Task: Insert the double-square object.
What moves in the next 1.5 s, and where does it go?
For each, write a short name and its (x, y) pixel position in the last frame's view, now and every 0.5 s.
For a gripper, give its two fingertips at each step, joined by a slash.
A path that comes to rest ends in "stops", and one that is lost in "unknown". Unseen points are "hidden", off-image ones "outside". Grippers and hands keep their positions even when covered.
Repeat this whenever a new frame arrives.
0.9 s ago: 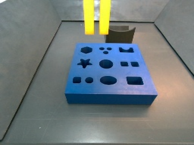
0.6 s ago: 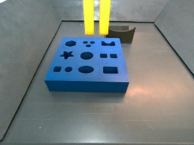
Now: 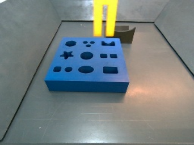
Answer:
yellow double-square peg: (105, 0) (113, 15) (113, 22) (112, 30)
gripper: outside outside (121, 9)/(107, 9) (120, 20)/(106, 20)

